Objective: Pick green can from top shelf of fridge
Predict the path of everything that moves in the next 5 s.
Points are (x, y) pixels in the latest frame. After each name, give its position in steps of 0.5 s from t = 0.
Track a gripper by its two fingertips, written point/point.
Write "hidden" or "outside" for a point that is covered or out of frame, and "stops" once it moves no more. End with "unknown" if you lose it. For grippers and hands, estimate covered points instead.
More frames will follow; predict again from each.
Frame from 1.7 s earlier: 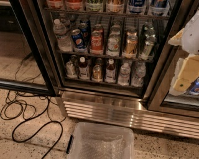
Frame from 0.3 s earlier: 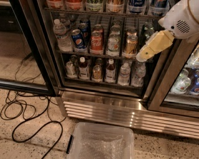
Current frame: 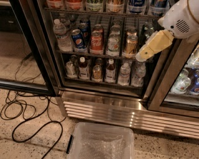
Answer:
robot gripper with yellow fingers: (138, 59)/(148, 40) (116, 58)/(127, 39) (89, 56)/(100, 38) (89, 55)/(100, 37) (84, 52)/(96, 36) (77, 48)/(89, 33) (74, 46)/(87, 32) (71, 42)/(85, 29) (68, 33)/(82, 23) (67, 27)/(82, 17) (67, 23)/(83, 15)

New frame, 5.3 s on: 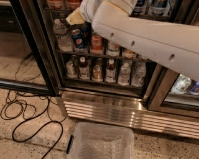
robot gripper with yellow fingers: (68, 21)/(84, 14) (71, 14)/(88, 9) (74, 10)/(93, 7) (77, 8)/(96, 6) (79, 5)/(99, 4) (80, 2)/(100, 2) (81, 1)/(101, 2) (83, 1)/(103, 1) (84, 1)/(103, 1) stops

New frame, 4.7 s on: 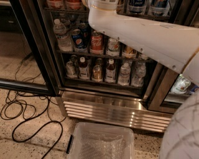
green soda can: hidden hidden hidden hidden hidden hidden hidden hidden (90, 2) (90, 4) (91, 6)

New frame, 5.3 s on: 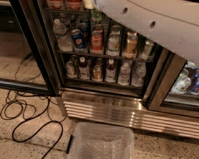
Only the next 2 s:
green soda can: (96, 9) (101, 14) (101, 15) (101, 26) (97, 39)
robot gripper with yellow fingers: (87, 4)/(104, 2) (92, 9)/(109, 7) (91, 10)/(109, 8) (92, 22)/(110, 20) (88, 37)/(106, 34)

